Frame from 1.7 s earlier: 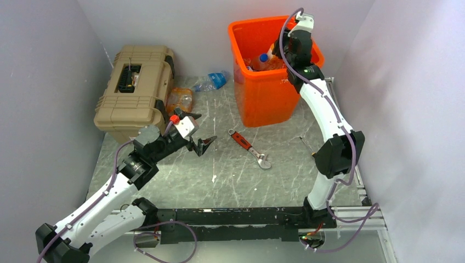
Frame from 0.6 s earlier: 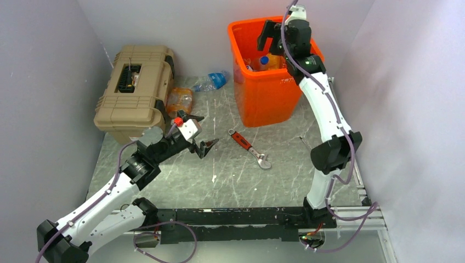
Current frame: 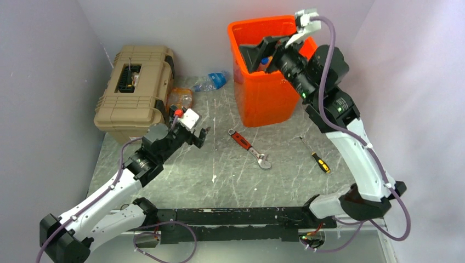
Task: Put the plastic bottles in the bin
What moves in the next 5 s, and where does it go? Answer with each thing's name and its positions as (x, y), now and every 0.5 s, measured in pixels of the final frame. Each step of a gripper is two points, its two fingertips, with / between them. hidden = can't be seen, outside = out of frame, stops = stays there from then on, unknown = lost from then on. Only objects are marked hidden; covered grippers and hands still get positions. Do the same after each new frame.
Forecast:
orange plastic bin: (273, 70) (273, 70) (273, 70) (273, 70) (273, 70) (273, 70) (281, 70) (292, 70) (297, 70) stops
slim orange drink bottle with white cap: (286, 55) (286, 55) (286, 55) (286, 55) (286, 55) (286, 55) (293, 56) (303, 56) (309, 57) stops
orange drink bottle with blue cap: (269, 62) (269, 62) (269, 62) (269, 62) (269, 62) (269, 62) (276, 62) (287, 62) (292, 62) stops
robot's left gripper: (190, 111)/(209, 126) (181, 109)/(201, 121) (185, 116)/(204, 127) (189, 107)/(211, 114) (205, 67)/(227, 68) (206, 70)/(218, 65) (221, 76)/(232, 72) (240, 78)/(250, 76) (244, 84)/(257, 82) (224, 82)/(236, 73) (228, 87)/(236, 77)
robot's right gripper: (241, 45)/(267, 38) (231, 133)/(247, 119) (248, 139)/(267, 133) (266, 124)/(288, 123) (267, 134)/(287, 133) (262, 145)/(280, 142) (259, 152)/(276, 148) (258, 155)/(276, 151) (259, 155)/(277, 152) (258, 157)/(276, 155) (258, 159)/(275, 156)

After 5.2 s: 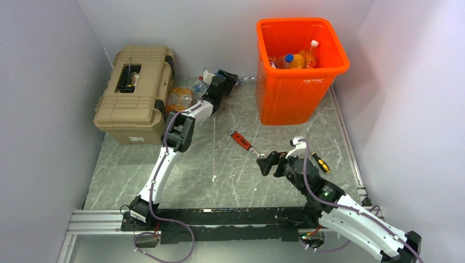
robot's left gripper: (230, 86)/(237, 76) (234, 86)/(237, 75) (232, 87)/(235, 76) (224, 64)/(240, 63) (238, 81)/(246, 96) (240, 78)/(245, 91) (243, 84)/(244, 86) (235, 86)/(235, 86) (228, 79)/(240, 91) (186, 96)/(204, 104) (180, 105)/(194, 115)

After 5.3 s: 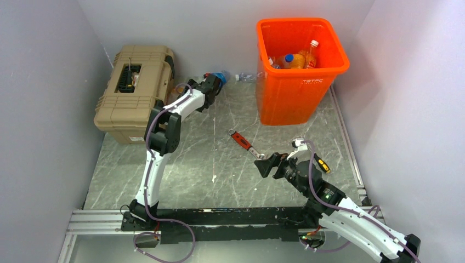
large clear bottle with orange label: (179, 96) (181, 96) (188, 96) hidden hidden (201, 104) (199, 100) (198, 100) (198, 99) (197, 96) (200, 82)
robot's left gripper: (179, 99)/(191, 107) (188, 104)/(190, 105) (196, 103)/(196, 103) (200, 94)/(200, 94) (193, 106)/(212, 112) (187, 87)/(206, 92) (227, 95)/(229, 112) (225, 88)/(225, 105) (221, 98)/(221, 105) (218, 100)/(218, 106) (230, 52)/(235, 59)
robot's right gripper: (255, 161)/(271, 158) (254, 160)/(270, 158) (254, 158)/(270, 155) (250, 155)/(266, 149) (249, 155)/(265, 149) (246, 155)/(262, 151) (253, 159)/(269, 154) (258, 160)/(274, 156) (257, 160)/(274, 156) (256, 160)/(273, 156) (255, 149)/(272, 141)

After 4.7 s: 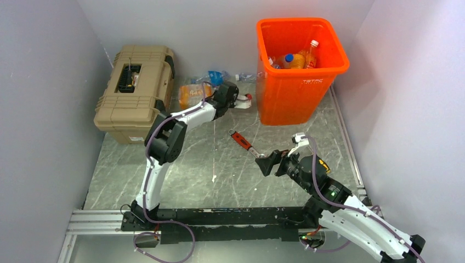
large clear bottle with orange label: (196, 95) (203, 75) (227, 90) (224, 127) (227, 138) (230, 137) (237, 129) (290, 52) (303, 46) (301, 60) (301, 60)
orange drink bottle with blue cap: (294, 62) (294, 62) (294, 62) (294, 62) (294, 62) (294, 62) (294, 62) hidden hidden (285, 60) (284, 58)
robot's left gripper: (221, 92)/(221, 97) (217, 36)/(225, 44) (237, 64)/(240, 74) (225, 99)/(221, 111) (229, 105)/(222, 115) (235, 102)/(229, 112) (238, 95)/(224, 127) (155, 68)/(169, 105) (197, 68)/(221, 74) (178, 72)/(199, 68) (199, 73)/(216, 66)
robot's right gripper: (256, 158)/(273, 154) (256, 143)/(273, 132) (262, 134)/(277, 111) (265, 158)/(268, 123) (247, 152)/(245, 119) (234, 147)/(231, 119) (231, 145)/(228, 131) (276, 56)/(290, 49) (306, 17)/(324, 20) (295, 27)/(319, 34) (271, 67)/(295, 68)

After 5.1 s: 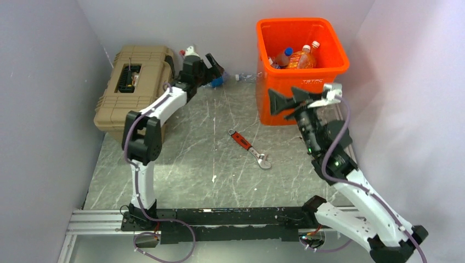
crushed clear bottle with blue label: (209, 79) (209, 79) (208, 78) (206, 76) (211, 74) (225, 68) (239, 86) (229, 126) (228, 131) (231, 127) (254, 85)
robot's left gripper: (208, 78)/(223, 70) (218, 94)/(224, 79) (218, 84)/(219, 69) (214, 80)/(214, 75) (213, 83)/(213, 82) (236, 76)/(236, 76) (247, 92)/(247, 92) (226, 133)/(226, 134) (225, 137)/(225, 137) (225, 138)/(225, 139) (205, 118)/(218, 143)
robot's right gripper: (270, 88)/(293, 86) (266, 134)/(283, 127) (263, 144)/(278, 136) (260, 146)/(276, 138) (262, 146)/(278, 138) (279, 129)/(295, 118) (283, 111)/(300, 93) (251, 111)/(265, 92) (227, 116)/(237, 98) (224, 112)/(229, 105) (255, 70)/(264, 64)

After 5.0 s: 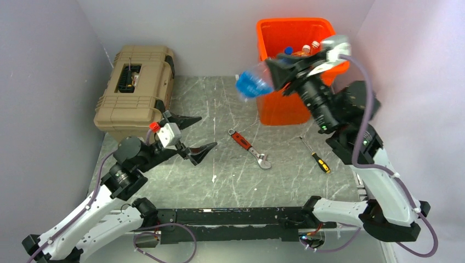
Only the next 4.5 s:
orange plastic bin: (299, 70) (299, 70) (299, 70) (299, 70) (299, 70) (289, 67) (275, 67) (266, 69) (258, 71) (244, 72)
slim orange drink bottle with white cap: (312, 57) (312, 57) hidden (311, 57) (311, 57) (303, 55) (294, 55) (285, 58) (277, 60) (264, 59)
large clear bottle with orange label: (301, 60) (300, 61) (299, 63) (298, 63) (298, 63) (289, 60) (278, 59) (269, 62) (261, 64) (245, 65)
crushed clear bottle with blue label: (256, 81) (300, 40) (287, 57) (289, 60) (289, 60) (277, 57) (262, 57) (252, 61) (243, 66) (229, 70)
orange drink bottle with blue cap: (283, 58) (284, 56) (284, 50) (284, 48) (284, 48) (277, 44) (265, 44) (256, 47) (248, 50) (232, 51)
robot's left gripper: (202, 118)/(217, 141) (197, 112)/(216, 129) (184, 109)/(206, 120) (183, 109)/(205, 119) (184, 110)/(206, 120) (185, 110)/(207, 121) (183, 102)/(206, 111) (194, 64)/(219, 71) (206, 49)/(227, 51) (206, 61)/(214, 61)
robot's right gripper: (268, 58)/(278, 53) (315, 18)/(325, 21) (322, 14)/(346, 28) (354, 45)/(366, 65) (341, 48)/(349, 63) (329, 54)/(333, 61) (309, 58)/(312, 63) (302, 66)/(306, 70) (293, 66)/(297, 70) (279, 62)/(282, 67)

